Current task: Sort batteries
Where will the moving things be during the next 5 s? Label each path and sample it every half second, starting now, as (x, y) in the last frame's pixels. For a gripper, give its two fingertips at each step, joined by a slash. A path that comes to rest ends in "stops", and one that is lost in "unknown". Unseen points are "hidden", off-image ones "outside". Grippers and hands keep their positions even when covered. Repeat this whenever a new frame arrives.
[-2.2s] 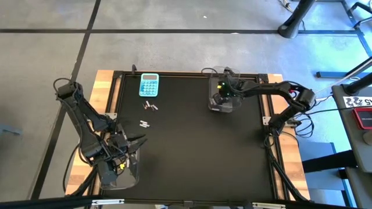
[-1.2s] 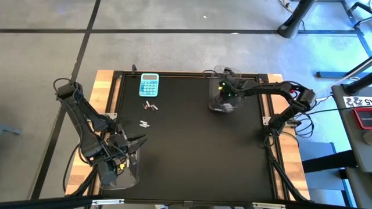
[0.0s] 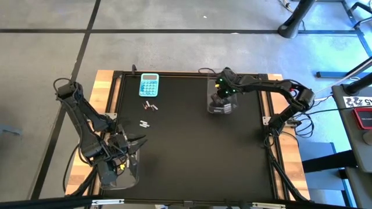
black and copper battery: hidden hidden hidden hidden hidden hidden hidden (185, 148) (173, 165) (172, 170) (173, 170)
left gripper: (146, 135)/(147, 139) (146, 136)/(147, 140) (145, 136)/(147, 141) (145, 136)/(146, 141) (145, 136)/(146, 141) (145, 136)/(147, 141) (147, 136)/(149, 140) (157, 144)/(159, 152) (165, 160)/(164, 173) (170, 166)/(168, 179) (176, 166)/(173, 174)
right gripper: (216, 106)/(212, 103) (215, 105)/(211, 102) (213, 104)/(209, 101) (211, 103)/(208, 100) (209, 102)/(207, 100) (209, 103)/(208, 101) (205, 114)/(204, 111) (185, 149)/(184, 147) (173, 167)/(173, 164) (172, 171)/(172, 169) (173, 170)/(172, 168)

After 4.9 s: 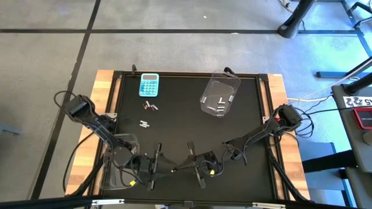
black and copper battery: (173, 171) (174, 167) (175, 164) (175, 128) (190, 116) (194, 118) hidden hidden hidden hidden hidden
left gripper: (176, 165)/(173, 174) (175, 169)/(173, 175) (175, 174)/(173, 177) (174, 154)/(174, 156) (172, 144)/(173, 146) (185, 126)/(187, 129) (191, 120)/(195, 123) (193, 120)/(195, 122) (173, 136)/(174, 138) (137, 153)/(139, 156) (127, 151)/(128, 153)
right gripper: (173, 171)/(172, 169) (173, 167)/(173, 164) (174, 163)/(173, 160) (177, 147)/(177, 144) (189, 139)/(190, 136) (205, 136)/(206, 133) (208, 141)/(209, 139) stops

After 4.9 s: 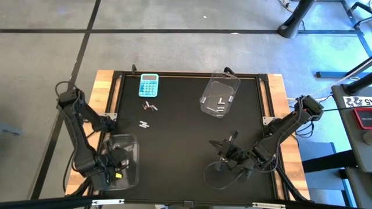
silver battery: (155, 107) (155, 107) (155, 107) (155, 107) (155, 107) (155, 107) hidden hidden (164, 105) stops
left gripper: (127, 152)/(128, 154) (126, 150)/(128, 152) (124, 147)/(127, 153) (139, 125)/(141, 131) (146, 111)/(150, 116) (150, 107)/(155, 110) (150, 106)/(155, 110) (150, 107)/(154, 110) (152, 107)/(154, 109) (144, 118)/(146, 120) (136, 129)/(137, 132)

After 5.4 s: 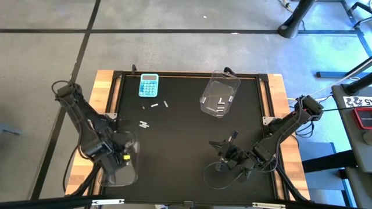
left gripper: (129, 138)/(130, 140) (124, 143)/(126, 146) (122, 145)/(124, 147) (121, 142)/(126, 147) (142, 127)/(146, 132) (146, 112)/(151, 116) (144, 107)/(149, 110) (142, 105)/(147, 108) (141, 105)/(146, 108) (142, 106)/(144, 107) (147, 123)/(149, 125)

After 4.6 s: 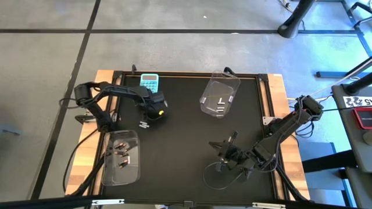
black and copper battery: hidden hidden (157, 154) hidden hidden hidden hidden hidden (135, 162) stops
left gripper: (142, 106)/(144, 107) (149, 127)/(150, 129) (156, 148)/(156, 151) (139, 152)/(139, 155) (134, 153)/(135, 156) (133, 158)/(135, 160) (138, 151)/(139, 154) (144, 142)/(144, 146) (149, 133)/(149, 137) (134, 100)/(139, 103) (129, 103)/(134, 106)

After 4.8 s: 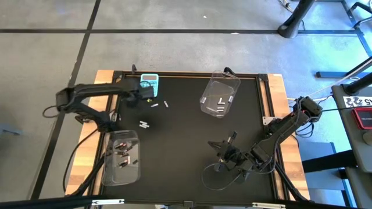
left gripper: (131, 100)/(135, 104) (127, 106)/(132, 110) (128, 109)/(132, 112) (128, 112)/(132, 115) (129, 115)/(133, 117) (132, 117)/(136, 119) (135, 119)/(140, 121) (138, 121)/(143, 123) (139, 122)/(144, 125) stops

